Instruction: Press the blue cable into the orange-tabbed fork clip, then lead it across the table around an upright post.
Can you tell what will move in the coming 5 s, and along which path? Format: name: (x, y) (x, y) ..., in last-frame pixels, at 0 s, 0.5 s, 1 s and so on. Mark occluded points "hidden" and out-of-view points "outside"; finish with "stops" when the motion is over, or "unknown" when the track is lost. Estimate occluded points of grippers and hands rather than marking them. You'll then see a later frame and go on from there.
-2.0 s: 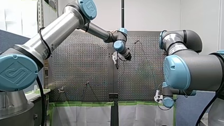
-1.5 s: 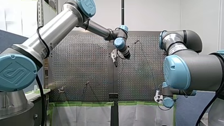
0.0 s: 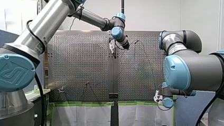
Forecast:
robot's left gripper: (127, 47) (132, 37) (135, 41) (136, 35) (136, 33) (135, 35) (135, 36) (135, 36) (133, 37) stops

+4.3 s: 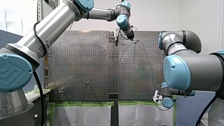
robot's left gripper: (133, 37) (133, 37) (130, 34) (125, 28) (122, 21) (119, 14) (115, 8) (117, 16) (119, 32) (115, 38) (111, 44)

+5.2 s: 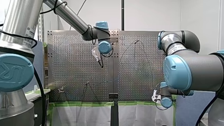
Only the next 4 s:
robot's left gripper: (110, 46) (107, 53) (103, 61) (99, 70) (98, 74) stops

